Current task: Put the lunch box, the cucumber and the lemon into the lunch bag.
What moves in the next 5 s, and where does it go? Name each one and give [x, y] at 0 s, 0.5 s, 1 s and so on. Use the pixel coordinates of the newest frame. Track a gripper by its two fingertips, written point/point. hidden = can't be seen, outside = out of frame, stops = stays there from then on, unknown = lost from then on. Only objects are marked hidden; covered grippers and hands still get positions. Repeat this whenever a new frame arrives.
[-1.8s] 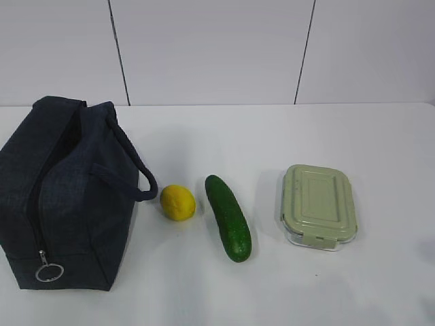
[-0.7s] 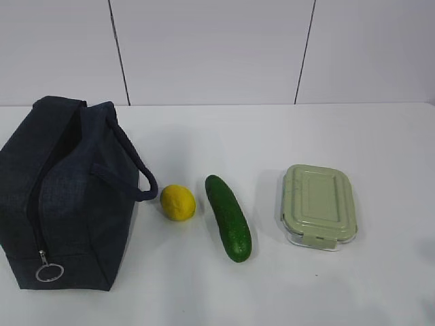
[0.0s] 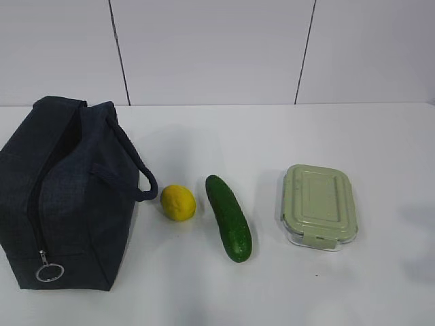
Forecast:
robot's right gripper: outside outside [432, 188]/outside [385, 132]/[400, 146] [385, 151]/[397, 168] [379, 181]/[390, 200] [378, 175]/[388, 196] [370, 181]/[379, 202] [351, 184]/[361, 204] [348, 188]/[359, 212] [348, 186]/[359, 211]

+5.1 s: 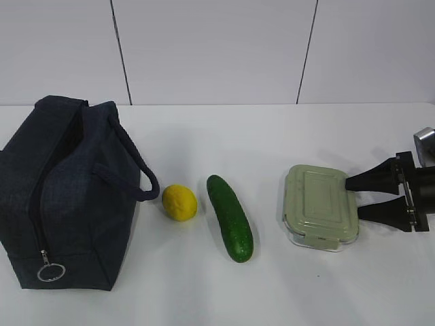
robot's right gripper: [348, 186]/[359, 211] [348, 186]/[359, 211] [348, 186]/[359, 211] [345, 190]/[356, 215] [345, 188]/[355, 213] [341, 188]/[351, 214] [335, 188]/[346, 213] [334, 188]/[345, 213] [334, 191]/[345, 216] stops

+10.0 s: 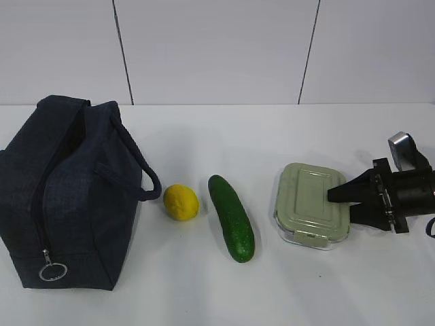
glass lunch box with green lid: [312, 206] [311, 205] [311, 204] [311, 203] [311, 202] [312, 202] [318, 187] [315, 183] [313, 180] [311, 176] [311, 171]
robot's right gripper: [331, 198]/[339, 213] [331, 197]/[339, 213] [330, 194]/[338, 211] [330, 194]/[338, 211] [330, 194]/[338, 211] [331, 194]/[339, 211] [337, 177]/[346, 195] [336, 163]/[345, 181] [329, 164]/[338, 182] stops

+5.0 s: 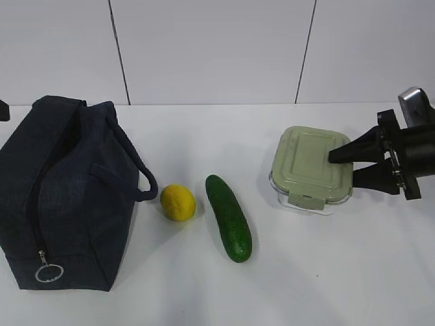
glass lunch box with green lid: [311, 170] [302, 161] [291, 150] [262, 130] [230, 94] [187, 93] [149, 92] [117, 97] [100, 115] [97, 138] [103, 156]
dark blue lunch bag: [69, 196] [69, 196] [69, 196] [69, 195] [68, 193] [58, 197] [61, 197] [63, 196] [61, 197] [60, 199] [64, 198]
robot's left gripper: outside/[2, 113] [14, 133]/[33, 117] [16, 149]/[35, 136] [27, 150]/[32, 147] [28, 144]/[28, 144] [16, 148]/[16, 148] [13, 156]/[13, 156] [35, 135]/[35, 135] [38, 139]/[38, 139] [41, 140]/[41, 140] [50, 137]/[50, 137]
robot's right gripper: [330, 160]/[340, 178] [328, 157]/[338, 176] [312, 140]/[321, 159] [284, 121]/[294, 141] [253, 80]/[262, 104] [211, 78]/[223, 104] [177, 85]/[191, 112] [154, 71]/[169, 100] [126, 90]/[143, 118] [127, 120]/[145, 144] [139, 144]/[158, 163]

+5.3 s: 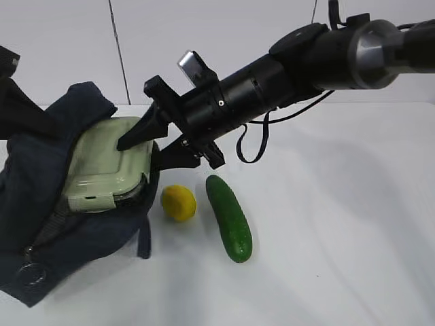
glass lunch box with green lid: [107, 167] [90, 175] [80, 182] [72, 189] [68, 203] [65, 218] [63, 228] hidden hidden hidden hidden
dark blue lunch bag: [67, 197] [67, 203] [66, 205] [65, 199] [64, 206] [63, 216] [60, 221] [57, 221] [55, 219] stops
robot's left gripper: [56, 134]/[56, 134] [58, 135]/[58, 135] [58, 137]/[58, 137] [70, 140]/[70, 140] [83, 141]/[83, 141] [64, 163]/[64, 163] [49, 170]/[49, 170] [48, 164]/[48, 164] [48, 160]/[48, 160] stops
robot's right gripper: [126, 149]/[146, 167] [104, 150]/[127, 164] [87, 160]/[111, 168] [77, 154]/[102, 163] [74, 157]/[98, 164] [73, 170]/[103, 175] [68, 181]/[99, 186] [115, 143]/[140, 146] [170, 157]/[195, 156] [228, 164]/[257, 160] [223, 174]/[251, 170]

